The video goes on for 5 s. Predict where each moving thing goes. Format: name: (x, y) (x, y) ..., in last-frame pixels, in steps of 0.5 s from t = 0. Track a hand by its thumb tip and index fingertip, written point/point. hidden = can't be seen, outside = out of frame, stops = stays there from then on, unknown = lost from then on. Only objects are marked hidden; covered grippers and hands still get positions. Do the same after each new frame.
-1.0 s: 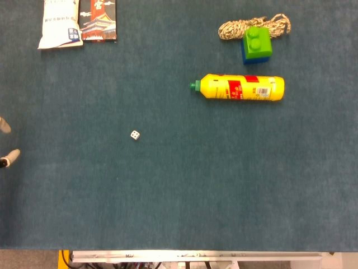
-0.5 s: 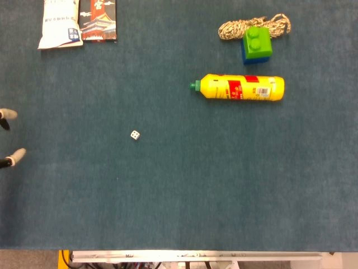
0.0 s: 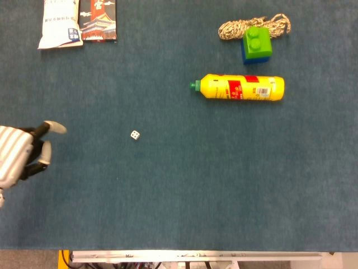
small white die: (135, 135) (135, 135) (135, 135) (135, 135) (135, 135) (135, 135) (135, 135) (135, 135) (136, 134) (138, 133) (142, 132)
five-fingered robot hand: (48, 142)/(65, 131) (87, 152)/(102, 161) (101, 153)/(118, 156) (109, 152)/(127, 151) (113, 149)/(130, 148) (112, 145)/(129, 144) (116, 143)/(131, 145) (117, 141)/(131, 143) (119, 140)/(132, 141) (122, 137)/(135, 139) (129, 135)/(141, 137)

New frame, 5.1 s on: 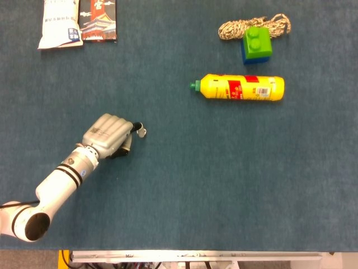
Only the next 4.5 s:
small white die: (142, 132) (139, 131) (139, 131) (139, 130) (138, 127) (137, 124) (137, 120) stops
five-fingered robot hand: (130, 135)/(142, 137) (129, 135)/(141, 137) (128, 137)/(139, 141) (130, 137)/(140, 141) (126, 132)/(137, 136) (126, 129)/(136, 131) (124, 123)/(135, 125) (102, 126)/(110, 116) (40, 141)/(40, 103) (13, 145)/(10, 110)

